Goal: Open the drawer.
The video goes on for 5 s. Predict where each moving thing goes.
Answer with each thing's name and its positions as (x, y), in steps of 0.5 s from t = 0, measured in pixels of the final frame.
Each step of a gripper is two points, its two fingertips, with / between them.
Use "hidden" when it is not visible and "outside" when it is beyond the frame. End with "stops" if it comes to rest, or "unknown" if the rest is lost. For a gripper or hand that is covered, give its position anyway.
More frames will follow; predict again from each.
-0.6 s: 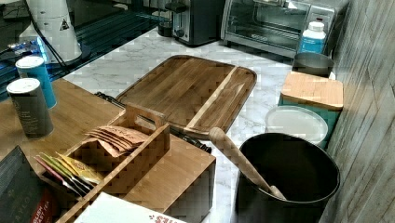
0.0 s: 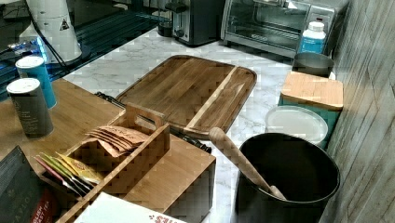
black robot gripper: outside outside (146, 50)/(187, 43) (142, 60)/(182, 53) (137, 77)/(175, 69) (131, 93)/(167, 85) (132, 101)/(168, 95) (134, 107)/(170, 104) (133, 116)/(169, 115) (132, 124)/(167, 125) (132, 123)/(168, 125)

